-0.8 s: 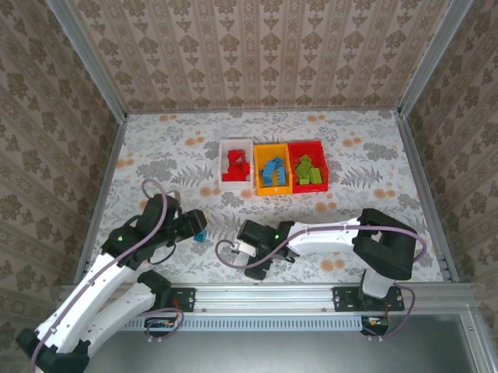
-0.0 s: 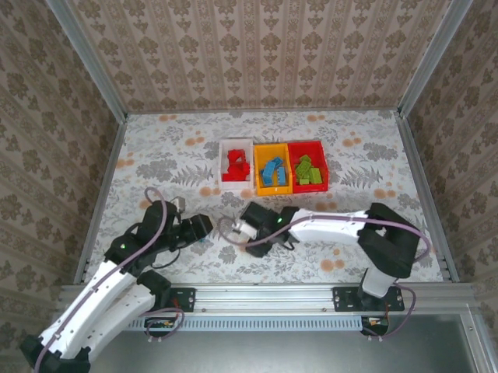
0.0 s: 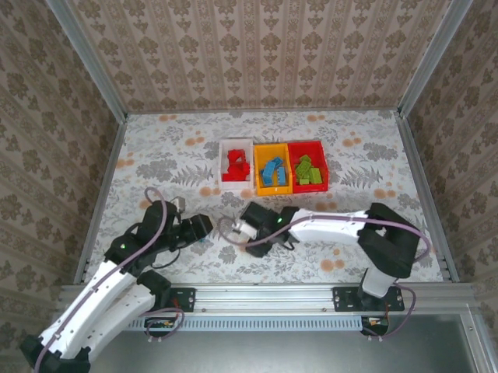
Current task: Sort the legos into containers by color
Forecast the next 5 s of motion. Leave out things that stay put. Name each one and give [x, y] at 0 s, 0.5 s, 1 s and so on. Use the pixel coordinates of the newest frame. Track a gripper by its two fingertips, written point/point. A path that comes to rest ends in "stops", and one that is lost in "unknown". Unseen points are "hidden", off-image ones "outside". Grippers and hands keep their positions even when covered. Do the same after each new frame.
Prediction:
small blue square lego brick: [200, 235] [200, 235] [200, 235] [200, 235] [200, 236] [199, 236] [207, 227] [252, 173] [271, 161] [278, 159] [279, 159]
robot's left gripper: [197, 231]/[210, 224] [219, 195]/[232, 190] [234, 186]/[249, 183] [216, 204]/[233, 200] [186, 240]/[208, 233] [191, 233]/[210, 234] [200, 232]/[208, 233] [247, 165]/[255, 165] [271, 150]/[279, 150] [268, 151]/[281, 151] [187, 157]/[214, 148]
robot's right gripper: [252, 248]/[258, 236] [265, 158]/[277, 154] [261, 154]/[275, 152] [262, 153]/[280, 151] [243, 212]/[259, 201] [240, 233]/[253, 222] [243, 228]/[257, 218] [298, 160]/[319, 162] [300, 160]/[321, 163] [301, 165]/[324, 167] [336, 166]/[368, 172]

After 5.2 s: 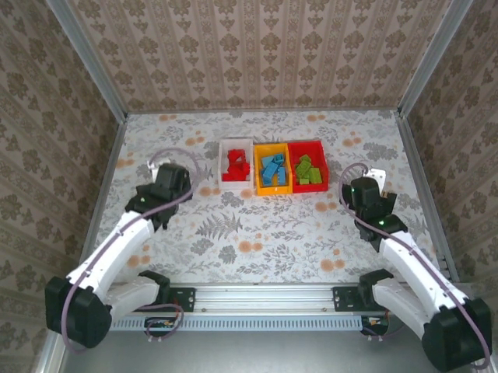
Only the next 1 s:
robot's left gripper: [149, 189]/[179, 183] [141, 198]/[169, 194] [144, 182]/[171, 179]
robot's right gripper: [351, 187]/[382, 194] [342, 179]/[370, 183] [340, 172]/[367, 175]

